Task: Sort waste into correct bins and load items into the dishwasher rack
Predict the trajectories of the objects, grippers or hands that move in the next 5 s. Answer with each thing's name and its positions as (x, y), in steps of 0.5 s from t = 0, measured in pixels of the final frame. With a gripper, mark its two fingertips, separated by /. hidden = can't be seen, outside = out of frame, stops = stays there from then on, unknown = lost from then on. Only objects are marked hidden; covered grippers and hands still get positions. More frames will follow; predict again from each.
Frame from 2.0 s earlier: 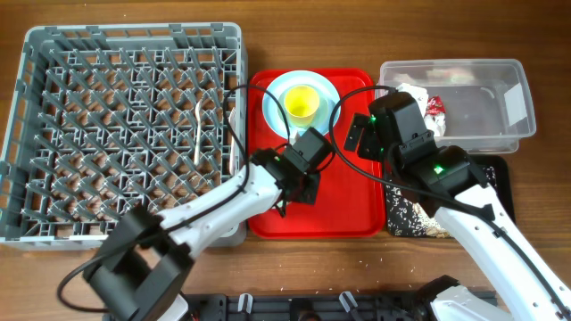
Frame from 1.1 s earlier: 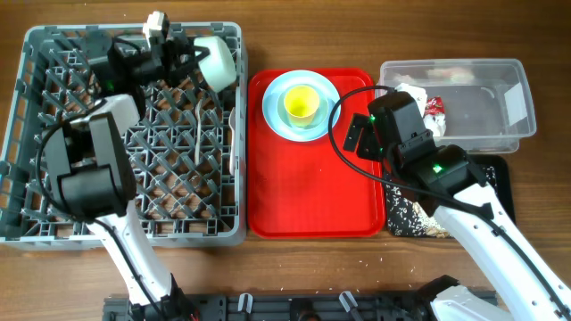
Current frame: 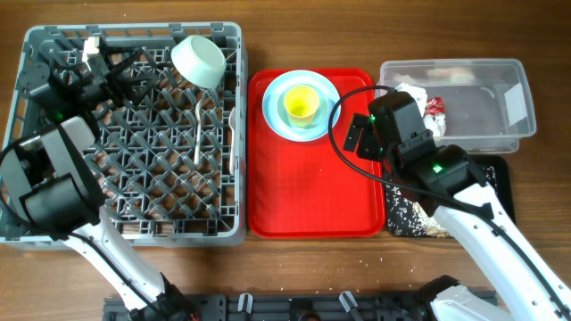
robot's left gripper: (159, 76)/(145, 52) (214, 24)/(214, 24) (201, 76)/(201, 76) (177, 37)/(177, 37) (189, 62)/(189, 62) (170, 69)/(170, 69) (176, 84)/(176, 84) (180, 57)/(198, 48) (182, 89)/(204, 76) (175, 87)/(194, 65) (182, 81)/(196, 62)

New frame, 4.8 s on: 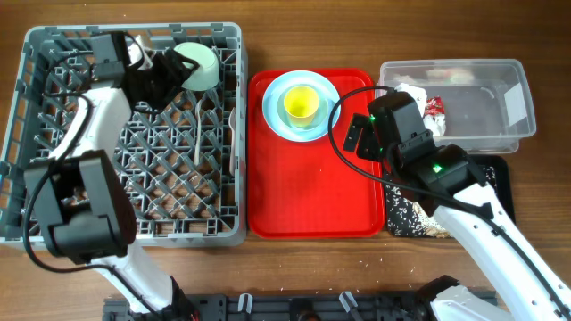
robot's left gripper: (181, 85)/(198, 64) (177, 73)/(188, 57) (178, 79)/(194, 58) (156, 67)/(170, 57) (164, 90)/(175, 83) (174, 82)/(175, 81) (197, 66)/(207, 59) (293, 92)/(312, 93) (307, 105)/(323, 107) (295, 72)/(295, 72) (245, 97)/(245, 97)

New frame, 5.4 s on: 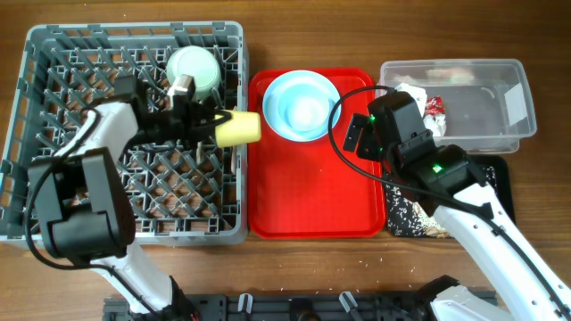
yellow cup: (237, 128) (223, 146) (216, 151) (217, 149) (218, 140) (219, 137) (218, 138) (218, 139) (218, 140) hidden (219, 140)
robot's left gripper: (231, 117)/(231, 117) (222, 130)/(225, 124) (205, 127)/(217, 116) (191, 123)/(192, 123) (218, 133)/(218, 133) (208, 113)/(221, 110) (235, 107)/(248, 106) (241, 125)/(244, 124) (241, 132)/(247, 131) (294, 96)/(304, 96) (330, 112)/(339, 114)

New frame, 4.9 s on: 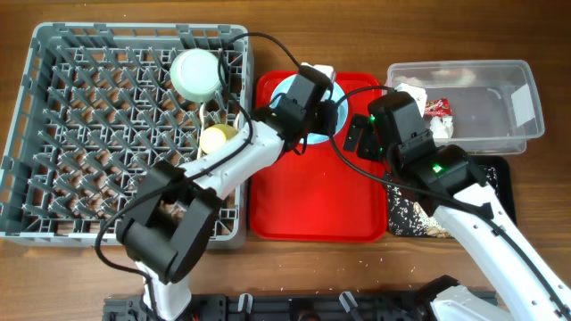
light blue bowl: (308, 107) (308, 107) (289, 89) (256, 104) (216, 141) (186, 167) (174, 177) stops
light blue plate: (308, 108) (308, 108) (308, 108) (308, 108) (308, 108) (308, 108) (308, 108) (303, 106) (299, 105) (289, 118) (304, 138)
robot's left gripper: (328, 109)/(337, 111) (333, 115)/(342, 117) (332, 113)/(332, 113) (187, 150)/(187, 150) (173, 144)/(173, 144) (180, 151)/(180, 151) (138, 155)/(126, 135) (173, 123)/(188, 105) (298, 112)/(339, 116) (341, 149)/(341, 149) (312, 125)/(325, 125)

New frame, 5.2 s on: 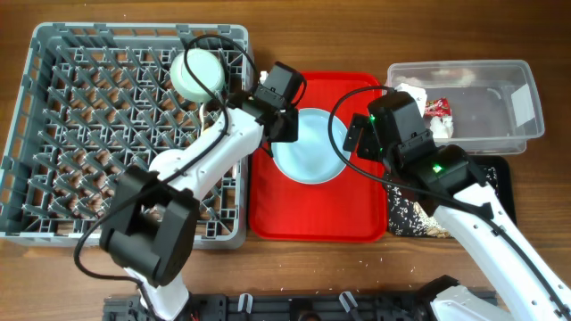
light blue plate: (310, 145) (310, 145) (317, 143) (225, 69) (158, 63) (135, 71) (138, 78) (141, 86) (143, 91) stops
robot's left gripper: (272, 127)/(288, 128) (268, 137)/(281, 138) (280, 141)/(283, 141) (177, 48)/(177, 48) (94, 42)/(94, 42) (103, 48)/(103, 48) (126, 50)/(127, 50) (128, 55)/(142, 62) (226, 62)/(272, 64) (236, 66)/(280, 67) (236, 67)/(280, 67)
robot's right gripper: (355, 124)/(401, 134) (355, 124)/(401, 134) (355, 124)/(401, 134) (355, 124)/(401, 134) (355, 124)/(401, 134) (355, 124)/(401, 134) (355, 124)/(401, 134) (355, 124)/(401, 134) (355, 124)/(401, 134) (355, 124)/(402, 134) (481, 158)/(521, 171)

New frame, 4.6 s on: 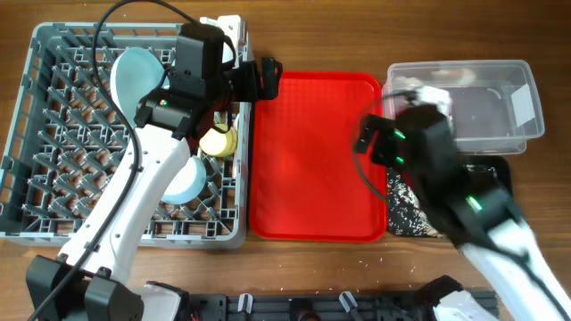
robot's left gripper: (236, 67)/(280, 67) (236, 67)/(280, 67) (236, 67)/(280, 67) (236, 67)/(280, 67) (236, 67)/(280, 67) (236, 67)/(280, 67) (148, 117)/(204, 112) (121, 156)/(173, 156) (147, 169)/(190, 165) stops
robot's right gripper: (364, 120)/(411, 131) (496, 167)/(532, 181) (422, 155)/(457, 156) (401, 167)/(453, 158) (412, 162)/(461, 162) stops

